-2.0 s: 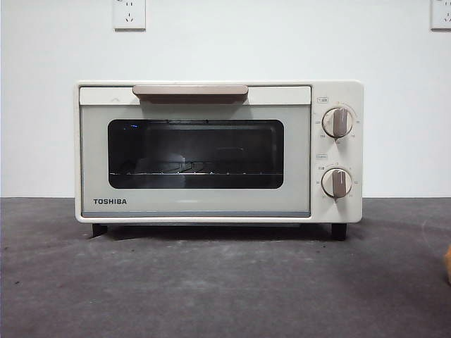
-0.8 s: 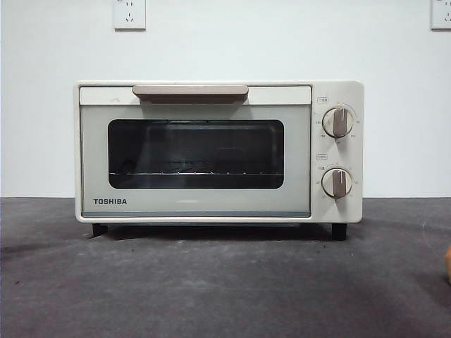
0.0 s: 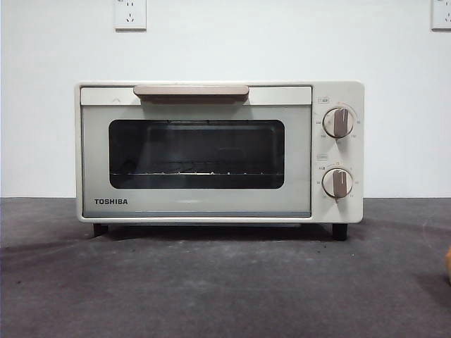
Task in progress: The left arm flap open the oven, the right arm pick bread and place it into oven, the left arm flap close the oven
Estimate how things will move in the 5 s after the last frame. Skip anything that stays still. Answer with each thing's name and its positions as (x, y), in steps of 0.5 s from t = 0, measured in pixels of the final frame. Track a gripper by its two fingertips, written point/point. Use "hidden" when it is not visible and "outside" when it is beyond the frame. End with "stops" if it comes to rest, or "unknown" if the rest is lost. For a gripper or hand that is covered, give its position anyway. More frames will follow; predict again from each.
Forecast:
golden bread roll: (448, 264) (448, 264) (448, 264) (448, 264) (448, 264) (448, 264) (448, 262) (447, 255) (450, 158) (446, 1) hidden
right gripper: outside outside outside outside outside (450, 234)/(450, 232) (441, 258)/(450, 256) (450, 255)/(450, 255) outside outside outside

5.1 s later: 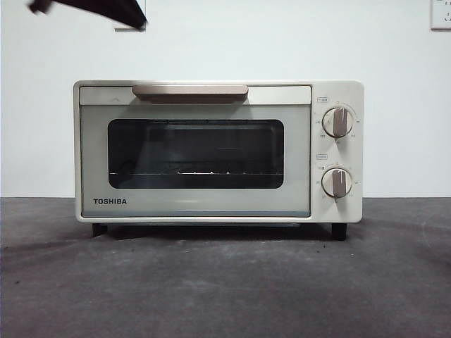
golden bread roll: hidden hidden hidden hidden hidden hidden hidden (428, 5) (274, 82) (240, 143) (247, 144)
oven door with window and brown handle: (195, 151) (195, 151) (195, 151) (193, 151) (188, 165) (183, 197) (185, 234) stops
left gripper: (141, 30)/(146, 25) (176, 76)/(182, 71) (178, 89)/(184, 85) (173, 93)/(180, 89) (154, 139)/(161, 134) (153, 219)/(160, 213) (141, 259)/(151, 253) (37, 120)/(49, 113) outside outside outside
right gripper: outside outside outside outside outside outside outside outside (249, 66)/(293, 91) (220, 130)/(256, 150) (223, 128)/(261, 154)

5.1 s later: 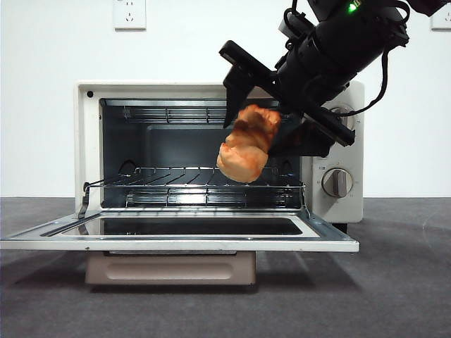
golden bread roll: (248, 144) (252, 162) (252, 162) (252, 162) (252, 162) (251, 156) stops
oven door with window and brown handle: (185, 234) (185, 234) (185, 234) (185, 234) (185, 234) (189, 188) (194, 150) stops
left gripper: outside outside (4, 90)/(11, 85) outside (7, 276)/(13, 269) (50, 192)/(54, 188) (86, 104)/(89, 101) (89, 73)/(92, 70) outside outside outside
right gripper: (224, 127)/(262, 155) (226, 105)/(282, 144) (270, 8)/(333, 64) outside outside outside outside outside outside outside outside

